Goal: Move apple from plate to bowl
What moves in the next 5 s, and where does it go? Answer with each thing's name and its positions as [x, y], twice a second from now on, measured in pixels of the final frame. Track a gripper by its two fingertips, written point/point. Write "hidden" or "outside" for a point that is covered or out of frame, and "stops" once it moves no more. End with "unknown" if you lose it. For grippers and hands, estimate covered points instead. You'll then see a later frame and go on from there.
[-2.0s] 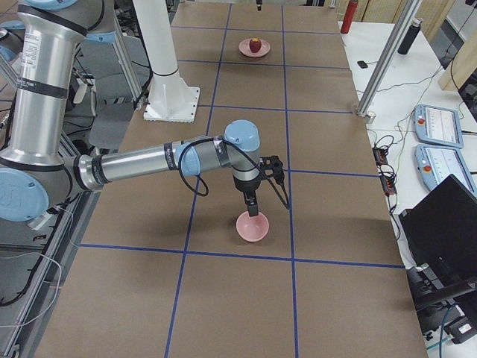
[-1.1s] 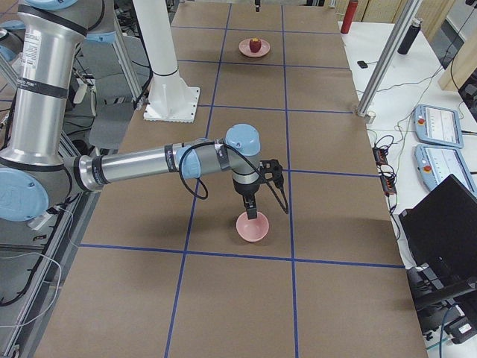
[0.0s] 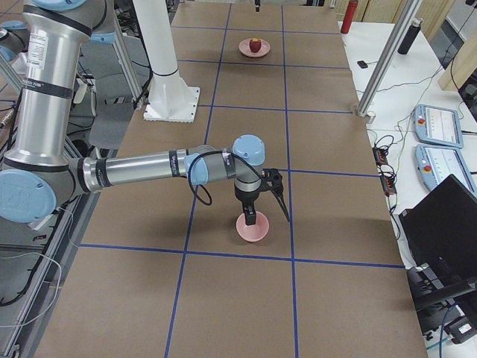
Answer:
pink bowl: [253, 227] [253, 227] [253, 227] [253, 227] [253, 227] [254, 219] [258, 201] [276, 144] [275, 101] stops
robot's right gripper: [244, 200]/[249, 222] [246, 206]/[251, 229] [251, 213]/[257, 235] [254, 222]/[261, 243] [251, 228]/[258, 248] [252, 233]/[255, 242] [259, 210]/[259, 211] [276, 153]/[276, 154] [273, 113]/[273, 113] [272, 104]/[272, 104] [271, 106]/[271, 106]

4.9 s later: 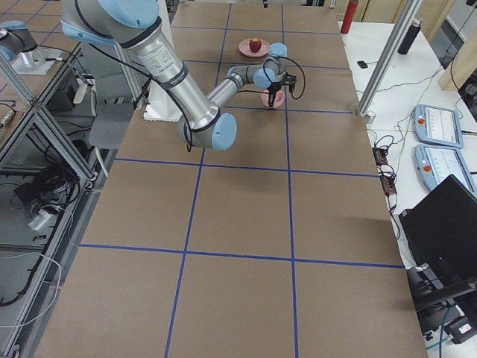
red apple: [255, 46] [255, 46] [255, 46] [255, 46] [255, 46] [255, 46] [254, 46] [258, 49] [264, 63] [270, 87] [273, 98]
robot's left gripper: outside/[266, 5] [265, 3]/[266, 9] [262, 19]/[261, 26] [259, 31]/[258, 38] [259, 36]/[258, 44] [257, 38]/[256, 46] [256, 40]/[255, 47] [257, 41]/[256, 47] [266, 59]/[268, 67] [270, 87]/[272, 96] [271, 93]/[273, 102]
robot's right gripper: [271, 105]/[271, 106] [271, 101]/[270, 108] [271, 103]/[269, 117] [271, 118]/[270, 133] [271, 120]/[270, 136] [271, 120]/[270, 136] [272, 120]/[271, 136] [273, 137]/[273, 155] [273, 168]/[276, 188] [274, 173]/[277, 194] [274, 173]/[277, 193]

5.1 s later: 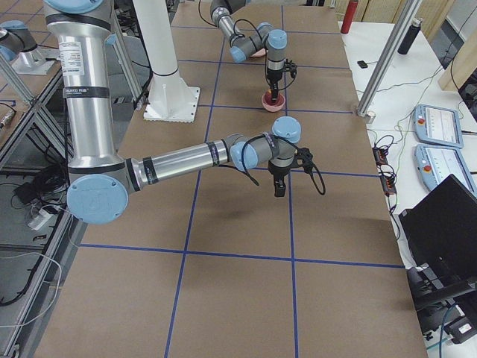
robot's left gripper: [272, 92]/[274, 101] [273, 92]/[274, 101] [273, 87]/[274, 98] [273, 55]/[271, 64] [276, 14]/[271, 21] [273, 3]/[269, 9] stops
robot's right gripper: [274, 174]/[277, 194] [274, 175]/[277, 196] [274, 175]/[278, 195] [277, 174]/[280, 195] [276, 176]/[279, 196] [277, 176]/[281, 197] [277, 182]/[280, 203] [277, 183]/[280, 204] [277, 185]/[280, 206] [277, 188]/[280, 209] [278, 192]/[280, 213]

